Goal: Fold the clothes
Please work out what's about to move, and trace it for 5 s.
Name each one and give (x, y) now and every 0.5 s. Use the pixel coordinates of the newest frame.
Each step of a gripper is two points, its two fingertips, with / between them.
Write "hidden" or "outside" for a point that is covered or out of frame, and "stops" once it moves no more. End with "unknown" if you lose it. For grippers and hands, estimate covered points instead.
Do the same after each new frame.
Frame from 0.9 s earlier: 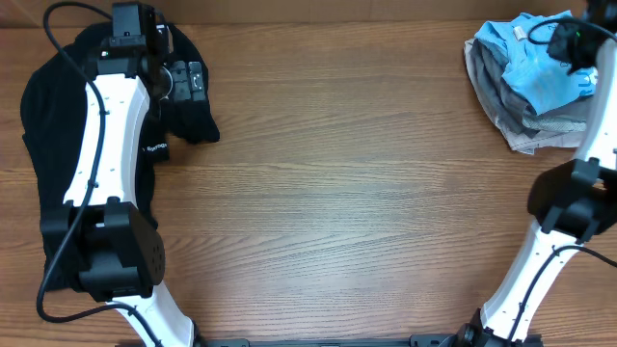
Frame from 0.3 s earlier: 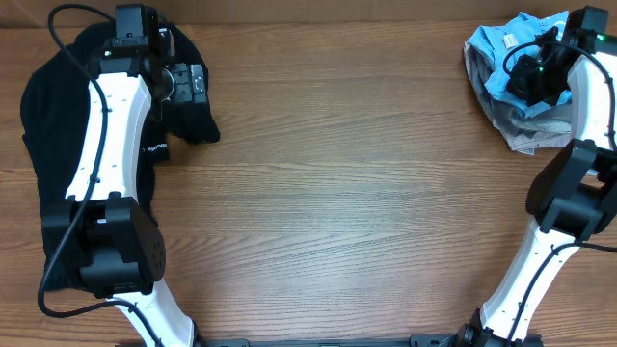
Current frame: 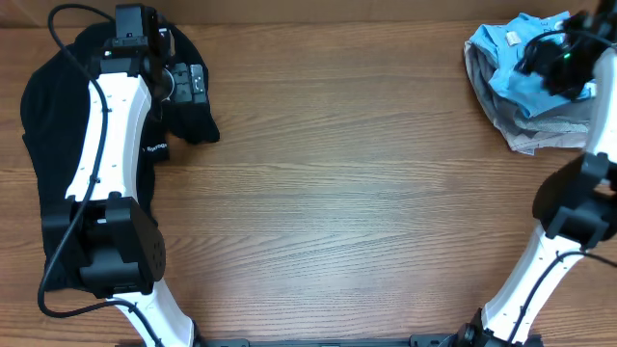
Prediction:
robot's left gripper: (152, 98)/(199, 91) (152, 99)/(199, 91) (152, 99)/(199, 91) (152, 99)/(199, 91) (152, 99)/(199, 91) (152, 99)/(200, 92) (152, 99)/(200, 92) (152, 99)/(200, 92) (152, 99)/(200, 92) (146, 102)/(194, 96) (124, 74)/(185, 75)
robot's right gripper: (517, 65)/(551, 83) (534, 15)/(583, 36) (525, 33)/(572, 56) outside/(552, 5) (458, 64)/(518, 59) (454, 160)/(510, 156) (448, 189)/(500, 186) (444, 196)/(494, 194) stops

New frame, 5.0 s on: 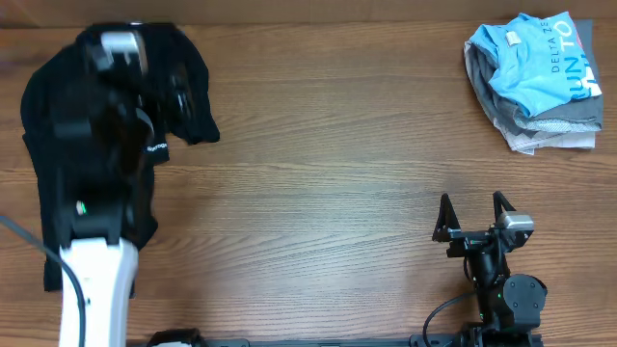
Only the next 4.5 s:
robot's left gripper: (124, 74)/(185, 75) (147, 173)/(203, 174) (148, 198)/(203, 197) (154, 205)/(206, 203) stops

